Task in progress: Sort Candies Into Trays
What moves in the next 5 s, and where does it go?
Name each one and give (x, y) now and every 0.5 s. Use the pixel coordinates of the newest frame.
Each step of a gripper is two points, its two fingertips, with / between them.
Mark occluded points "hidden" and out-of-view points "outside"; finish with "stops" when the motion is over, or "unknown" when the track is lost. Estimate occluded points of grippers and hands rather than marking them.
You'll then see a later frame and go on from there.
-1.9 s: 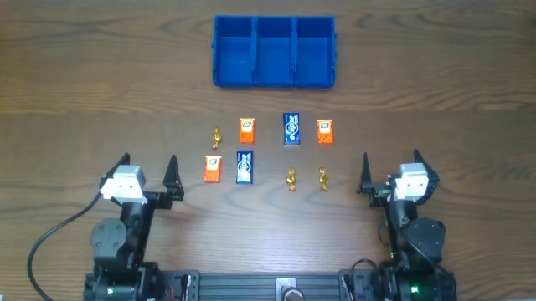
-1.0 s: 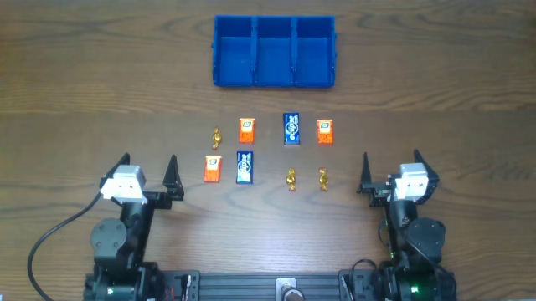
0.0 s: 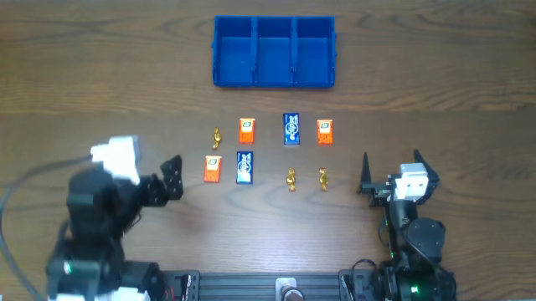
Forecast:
orange Tic Tac box: (213, 169) hidden hidden hidden hidden hidden hidden (234, 42) (235, 53) (237, 65) (237, 67)
robot's left gripper: (143, 149)/(186, 152) (190, 164)/(229, 163) (199, 166)/(234, 165) (205, 167)/(230, 166) (214, 164)/(226, 164) (225, 86)/(240, 85) (232, 25)/(246, 24) (231, 30)/(245, 29) (219, 36)/(255, 34) (238, 113)/(272, 114) (240, 127)/(269, 127)

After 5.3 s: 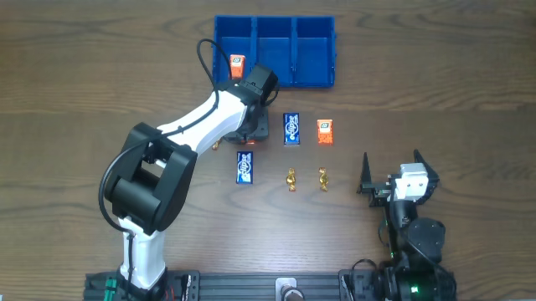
orange Tic Tac box: (246, 130) hidden hidden (234, 45) (235, 55) (237, 66) stops
robot's left gripper: (248, 128)/(263, 128) (253, 117)/(265, 117) (231, 8)/(246, 6) (235, 37)/(248, 37) (225, 37)/(258, 36) (312, 83)/(348, 86) (324, 131)/(357, 133) (322, 135)/(347, 135) (326, 130)/(338, 130) (247, 20)/(262, 16) (234, 46)/(247, 45)

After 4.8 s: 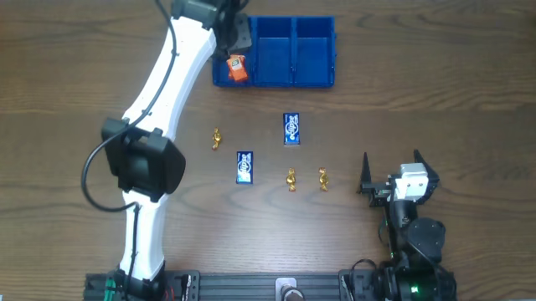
orange Tic Tac box: hidden (231, 50) (234, 64) stops
robot's left gripper: (233, 37)/(246, 35) (229, 42)/(242, 42) (227, 42)/(251, 41) outside (103, 48)/(161, 50) (110, 131)/(163, 138) (138, 145)/(182, 154) stops
robot's right gripper: (367, 154)/(413, 151) (367, 154)/(413, 151) (367, 154)/(413, 151) (367, 154)/(413, 151) (367, 154)/(413, 151) (367, 154)/(413, 151) (366, 154)/(413, 151) (367, 154)/(413, 151) (366, 154)/(413, 151) (369, 149)/(415, 148) (314, 113)/(355, 107)

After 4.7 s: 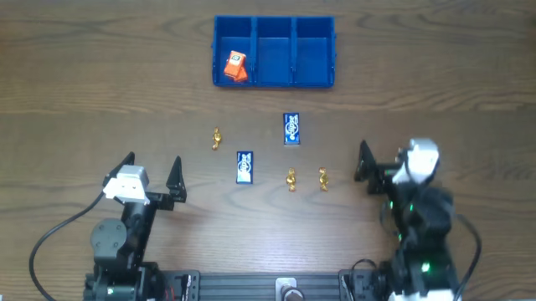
robot's right gripper: (363, 140)/(407, 140) (271, 117)/(311, 111) (224, 162)/(263, 158) (232, 172)/(268, 171) (238, 168)/(261, 168) (244, 167)/(254, 167) (250, 73)/(262, 73) (275, 28)/(287, 28) (271, 33)/(282, 33) (260, 42)/(290, 41) (271, 66)/(307, 64)

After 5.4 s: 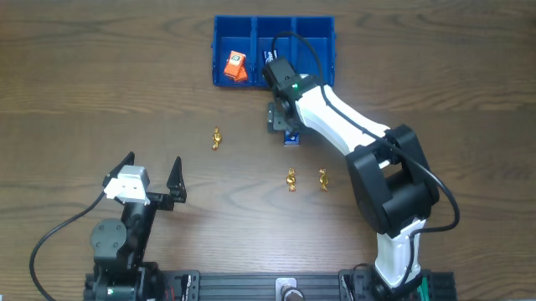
blue Eclipse mint pack: (291, 129) (291, 129) (290, 130) hidden hidden hidden (285, 64) hidden hidden hidden (285, 64)
robot's right gripper: (280, 124)/(312, 125) (283, 130)/(304, 131) (287, 130)/(296, 130) (267, 63)/(279, 63) (277, 40)/(287, 41) (273, 37)/(284, 38) (265, 36)/(285, 37) (247, 48)/(286, 47) (192, 109)/(233, 103) (199, 139)/(233, 136) (207, 143)/(234, 141)

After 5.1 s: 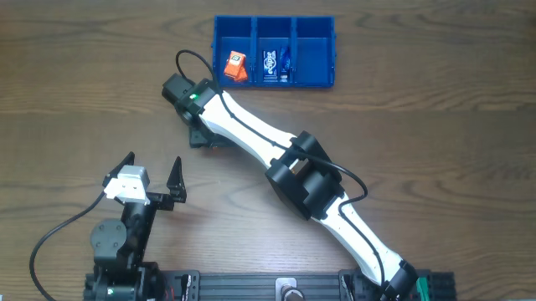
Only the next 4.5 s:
gold-wrapped candy: (217, 138) (217, 138) (217, 138) hidden hidden hidden hidden hidden (314, 48) (314, 48)
robot's right gripper: (208, 142)/(233, 141) (214, 140)/(224, 140) (218, 140)/(224, 139) (256, 62)/(263, 63) (315, 34)/(321, 34) (311, 39)/(318, 40) (302, 44)/(326, 45) (281, 122)/(310, 121) (280, 177)/(307, 177) (280, 182)/(305, 182)

